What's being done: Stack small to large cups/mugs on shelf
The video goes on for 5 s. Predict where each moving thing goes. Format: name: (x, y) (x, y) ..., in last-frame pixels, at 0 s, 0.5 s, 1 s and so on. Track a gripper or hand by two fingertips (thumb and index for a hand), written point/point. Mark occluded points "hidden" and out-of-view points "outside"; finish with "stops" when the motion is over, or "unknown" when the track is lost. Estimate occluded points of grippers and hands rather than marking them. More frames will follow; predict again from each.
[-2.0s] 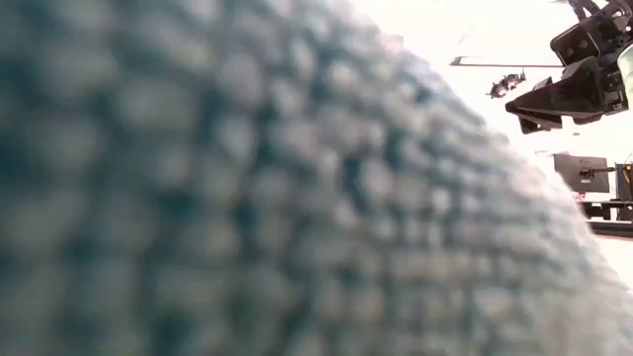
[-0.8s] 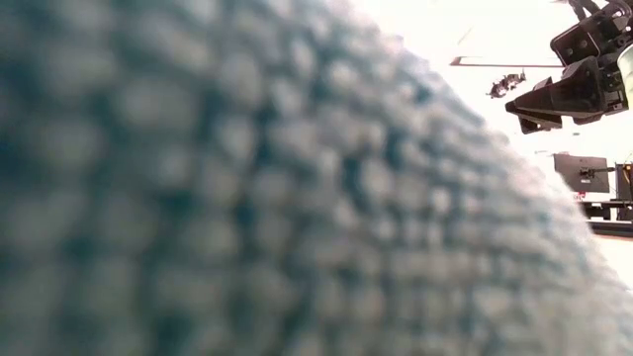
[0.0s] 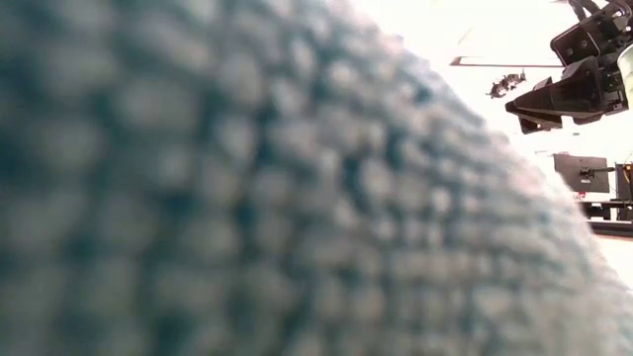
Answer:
robot's left gripper: (178, 90)/(155, 77) (178, 90)/(155, 77) (178, 90)/(155, 77) (178, 90)/(155, 77) (178, 90)/(155, 77) (178, 90)/(155, 77) (173, 69)/(145, 45) (169, 52)/(137, 20) (162, 60)/(125, 28) (172, 78)/(146, 49) (171, 51)/(142, 18)
robot's right gripper: (514, 107)/(507, 111) (514, 107)/(507, 111) (514, 107)/(507, 111) (514, 107)/(507, 111) (514, 107)/(507, 111) (514, 107)/(507, 111) (514, 107)/(507, 110) (510, 86)/(504, 93) (508, 66)/(502, 73) (508, 66)/(502, 73) (502, 57)/(497, 60)

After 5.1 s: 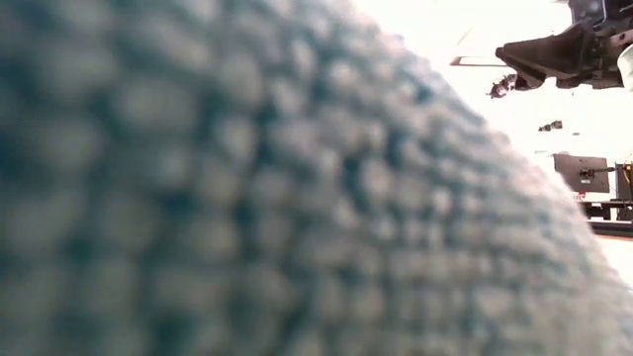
human hand: outside outside outside outside outside outside outside outside (587, 169)/(580, 171) (596, 158)/(588, 155) outside
robot's left gripper: (168, 56)/(137, 19) outside outside (189, 32)/outside (104, 23)/outside outside outside outside outside outside outside
robot's right gripper: (502, 51)/(496, 54) outside outside outside outside/(457, 0) outside outside outside outside outside/(450, 1) outside/(450, 3)

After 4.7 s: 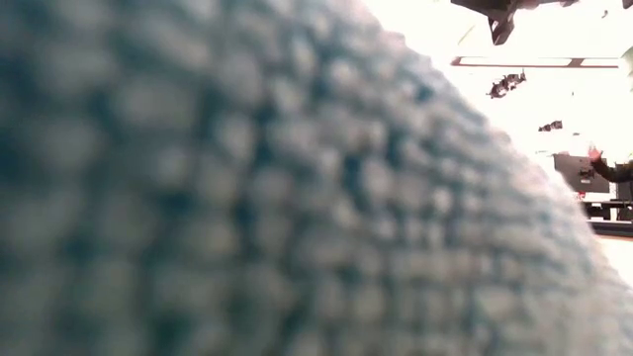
human hand: (601, 150)/(593, 144) outside outside outside outside outside (629, 176)/(625, 181) (628, 171)/(623, 177) (629, 172)/(624, 178) outside outside
robot's left gripper: outside outside outside outside outside outside outside (114, 97)/(114, 97) (113, 119)/(113, 119) (105, 135)/(105, 135) (99, 134)/(96, 132)

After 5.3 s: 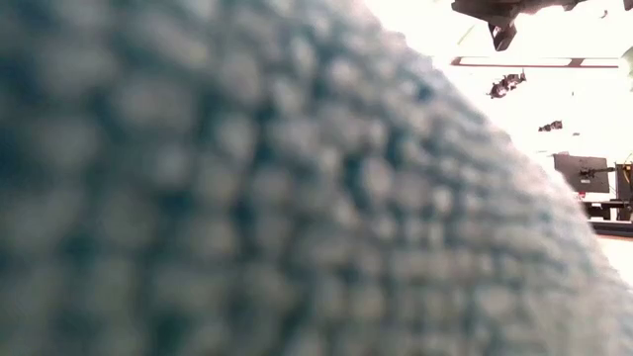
robot's left gripper: (96, 133)/(93, 131) (101, 139)/(97, 137) (99, 138)/(95, 136) (98, 135)/(94, 132) (101, 138)/(86, 127) (95, 142)/(83, 127) (89, 140)/(82, 127) (74, 140)/(67, 126) (58, 159)/(52, 147) (69, 156)/(65, 148) (74, 154)/(74, 154)

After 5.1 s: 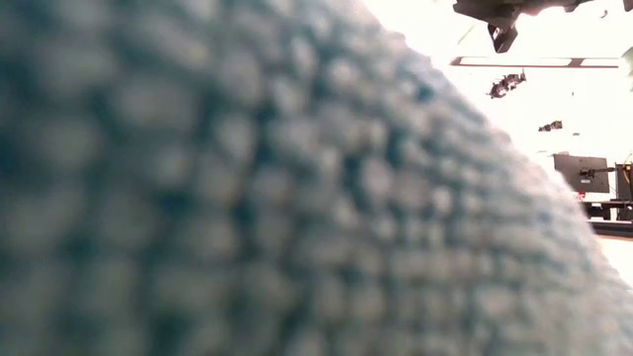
robot's left gripper: (74, 154)/(74, 154) (78, 132)/(78, 132) (119, 101)/(119, 101) (149, 84)/(149, 84) (173, 77)/(173, 77) (200, 65)/(200, 65) (226, 48)/(226, 48) (252, 58)/(252, 58) (257, 74)/(257, 74) (266, 60)/(266, 60) (268, 71)/(268, 71)
robot's right gripper: (455, 4)/(453, 11) (455, 4)/(453, 11) (456, 4)/(453, 11) (456, 4)/(453, 11) (456, 4)/(453, 11) (455, 4)/(453, 11) (457, 9)/(455, 16) (459, 11)/(456, 18) (465, 13)/(462, 21) stops

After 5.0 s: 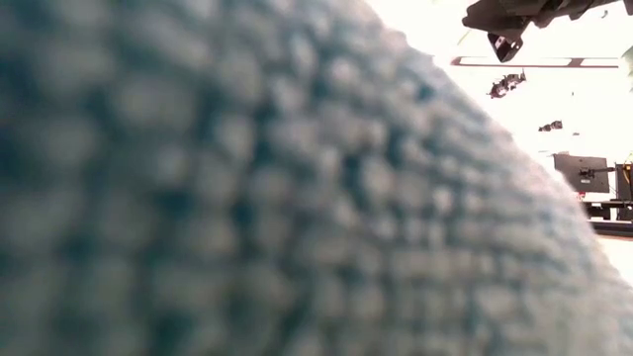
robot's left gripper: (268, 72)/(268, 72) (273, 76)/(273, 76) (276, 91)/(276, 91) (274, 97)/(274, 97) (274, 97)/(274, 97) (275, 97)/(275, 97) (275, 97)/(275, 97) (271, 98)/(271, 98) (271, 107)/(271, 107) stops

